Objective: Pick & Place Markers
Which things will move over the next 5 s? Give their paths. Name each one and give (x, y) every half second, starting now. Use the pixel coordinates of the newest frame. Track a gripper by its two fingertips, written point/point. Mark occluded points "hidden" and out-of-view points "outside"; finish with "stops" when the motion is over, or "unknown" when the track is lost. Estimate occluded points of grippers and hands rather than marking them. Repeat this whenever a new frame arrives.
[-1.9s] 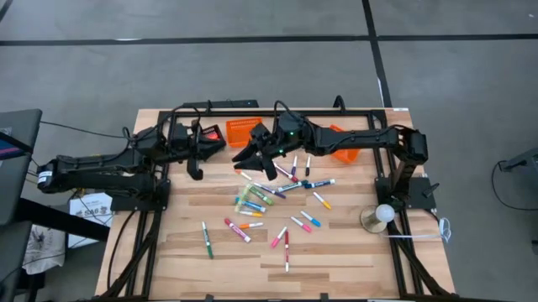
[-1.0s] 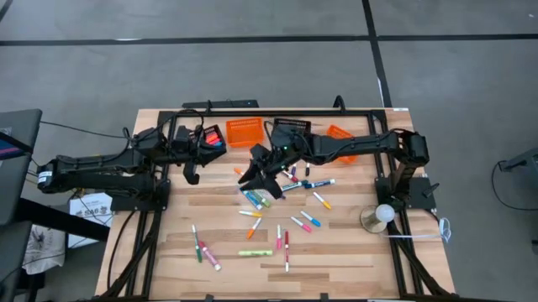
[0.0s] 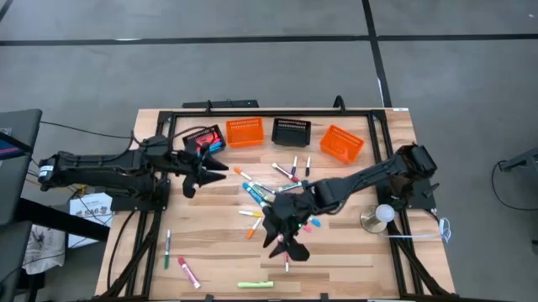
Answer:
light green highlighter: (256, 284) (255, 274) (254, 262) hidden (258, 228) (260, 233) hidden hidden hidden hidden hidden
thick pink marker: (189, 273) (181, 279) (182, 279) (187, 275) (186, 276) (181, 279) (184, 277) (185, 277) (181, 279) stops
robot's left gripper: (229, 169)/(226, 177) (228, 178)/(224, 188) (225, 191)/(220, 200) stops
robot's right gripper: (271, 259)/(266, 250) (268, 279)/(262, 267) (259, 283)/(255, 273) (258, 261)/(256, 252) (261, 262)/(260, 254) (260, 240)/(259, 232) (261, 240)/(259, 233) (263, 235)/(262, 227) (265, 232)/(264, 224) (265, 229)/(265, 227) (263, 232)/(263, 230)

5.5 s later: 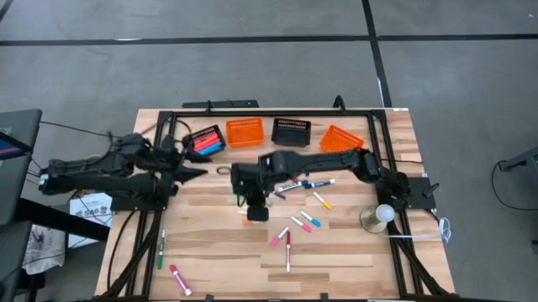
light green highlighter: (250, 200) (231, 165) (212, 130) (213, 125) (215, 120) (215, 120) (211, 127) (210, 128) (207, 125) (202, 120) hidden
robot's left gripper: (212, 161)/(208, 171) (208, 157)/(205, 168) (209, 135)/(209, 145) (207, 114)/(209, 125) (210, 111)/(212, 123) (211, 112)/(212, 123) (215, 114)/(216, 122) (215, 116)/(215, 119) (215, 115)/(215, 117) (216, 114)/(218, 116) (219, 125)/(220, 127)
robot's right gripper: (249, 202)/(249, 200) (228, 154)/(228, 152) (214, 134)/(214, 132) (215, 126)/(214, 123) (216, 121)/(216, 119) (216, 124)/(215, 122) (212, 131)/(212, 129) (211, 132)/(211, 129) (223, 135)/(222, 130) (242, 137)/(242, 133) (245, 133)/(245, 128)

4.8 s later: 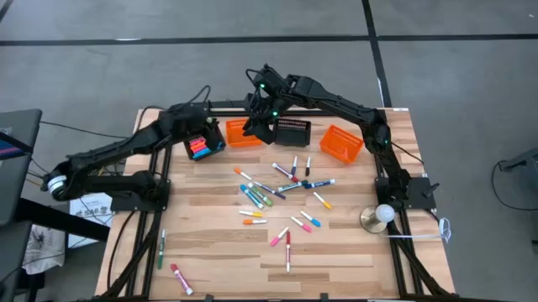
robot's left gripper: (218, 120)/(220, 122) (215, 132)/(216, 134) (210, 137)/(211, 139) (211, 138)/(213, 142) (211, 131)/(215, 139) (200, 115)/(206, 124) (200, 134)/(202, 143) (201, 140)/(203, 150) stops
robot's right gripper: (245, 135)/(244, 130) (247, 133)/(246, 129) (248, 135)/(247, 131) (248, 135)/(247, 131) (254, 137)/(253, 133) (278, 160)/(277, 156) (281, 181)/(280, 176) (314, 184)/(314, 179) (324, 182)/(324, 177) stops

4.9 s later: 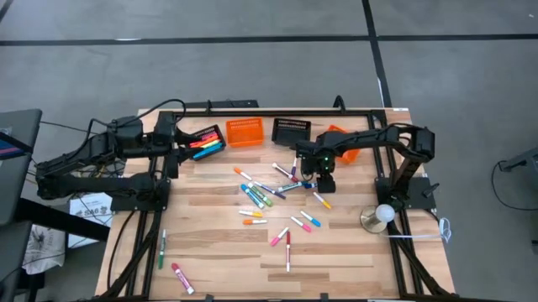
thick navy blue marker: (320, 184) (320, 183) (318, 180) (311, 176) (299, 172) (280, 157) (254, 147) (241, 146) (239, 146) (238, 145) (236, 141)
robot's left gripper: (203, 139)/(204, 148) (202, 137)/(204, 146) (202, 137)/(204, 145) (202, 137)/(204, 145) (209, 139)/(211, 148) (218, 139)/(219, 148) (230, 135)/(229, 146) (237, 130)/(238, 143) (244, 134)/(244, 145) (244, 137)/(244, 141) (244, 136)/(244, 139)
robot's right gripper: (322, 185)/(321, 177) (324, 188)/(323, 181) (324, 186)/(324, 184) (331, 184)/(331, 182) (309, 184)/(309, 182) (287, 169)/(285, 167) (252, 149)/(252, 147) (238, 154)/(237, 152) (237, 151)/(236, 149) (237, 152)/(237, 150) (244, 157)/(241, 151)

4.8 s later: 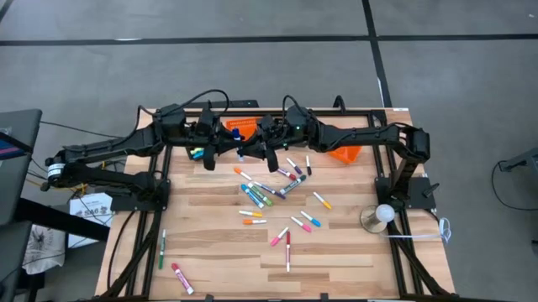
thick navy blue marker: (238, 145) (234, 136) (235, 126) (242, 124) (243, 126) (242, 130) (245, 136) (245, 139) stops
robot's left gripper: (244, 138)/(244, 141) (240, 129)/(241, 133) (240, 121)/(242, 124) (251, 122)/(252, 125) (247, 126)/(248, 128) (248, 128)/(248, 131) (248, 126)/(248, 131) (236, 107)/(238, 115) (232, 140)/(233, 148) (235, 154)/(235, 162) (234, 161)/(235, 168)
robot's right gripper: (237, 152)/(237, 149) (256, 167)/(252, 162) (271, 150)/(267, 143) (282, 131)/(281, 123) (289, 111)/(290, 103) (287, 116)/(286, 108) (287, 118)/(286, 110) (304, 130)/(302, 121) (312, 153)/(311, 144) (295, 166)/(295, 157) (284, 162)/(285, 156)

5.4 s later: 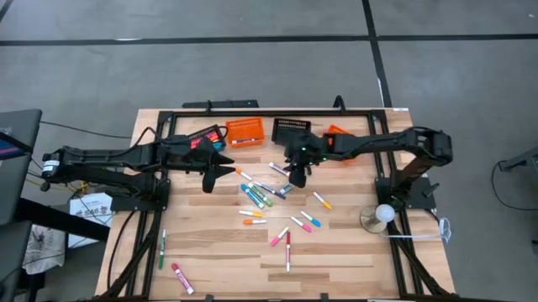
thick dark red marker: (282, 171) (282, 171) (282, 171) (283, 168) (277, 158) (300, 146) (271, 133) (254, 127) (247, 127) (244, 130) (245, 132)
robot's left gripper: (235, 162)/(236, 169) (235, 162)/(236, 169) (235, 161)/(236, 168) (235, 160)/(236, 167) (235, 160)/(236, 167) (235, 160)/(236, 167) (235, 158)/(236, 165) (223, 147)/(224, 154) (219, 143)/(220, 151) stops
robot's right gripper: (283, 169)/(285, 163) (280, 171)/(281, 162) (278, 175)/(279, 166) (279, 171)/(279, 169) (268, 160)/(268, 159) (298, 147)/(296, 146) (265, 133)/(265, 131) (249, 126)/(249, 125) (239, 125)/(240, 123) (242, 128)/(242, 127) (242, 136)/(242, 134)

